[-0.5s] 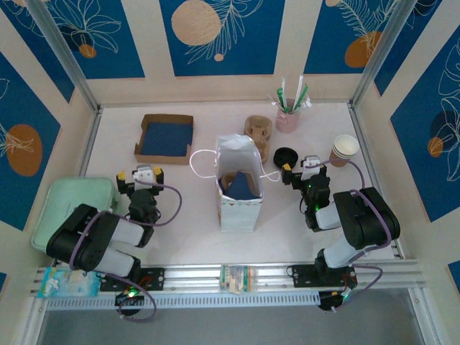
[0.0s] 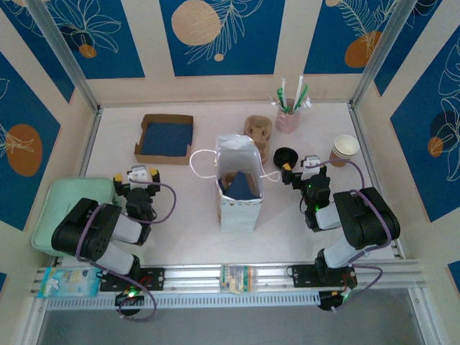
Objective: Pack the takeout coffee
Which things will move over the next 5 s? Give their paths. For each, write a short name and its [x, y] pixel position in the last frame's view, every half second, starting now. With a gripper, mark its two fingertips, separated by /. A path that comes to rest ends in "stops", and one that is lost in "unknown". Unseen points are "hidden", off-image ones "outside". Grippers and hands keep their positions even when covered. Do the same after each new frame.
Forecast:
robot's left gripper: [121, 174]/[148, 169] [128, 171]/[155, 169] [137, 169]/[163, 171] [138, 168]/[163, 170] [130, 160]/[156, 160] [132, 164]/[157, 164] stops

